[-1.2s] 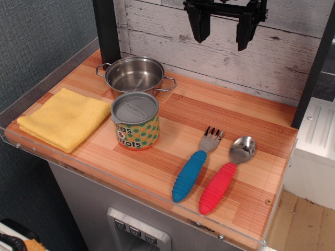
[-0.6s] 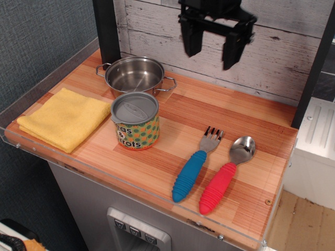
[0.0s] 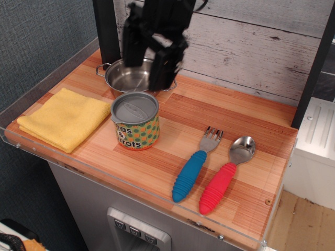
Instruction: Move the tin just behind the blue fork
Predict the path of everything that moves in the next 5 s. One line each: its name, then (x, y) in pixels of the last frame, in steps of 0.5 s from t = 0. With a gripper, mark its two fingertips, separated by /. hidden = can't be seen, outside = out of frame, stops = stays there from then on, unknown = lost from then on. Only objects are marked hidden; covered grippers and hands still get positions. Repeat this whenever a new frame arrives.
peas and carrots tin: (136, 121) (136, 121) (136, 121) (136, 121) (150, 118) (171, 112) (190, 105) (208, 98) (222, 94) (226, 94) (226, 94)
black robot gripper: (132, 66)/(159, 90) (95, 97)/(112, 125) (88, 108)/(102, 137) (95, 112)/(108, 139) (114, 110)/(126, 136) (138, 106)/(150, 130) (157, 99)/(170, 123) (175, 92)/(190, 114) (187, 86)/(202, 108) (182, 80)/(199, 103) (159, 58)/(184, 76)

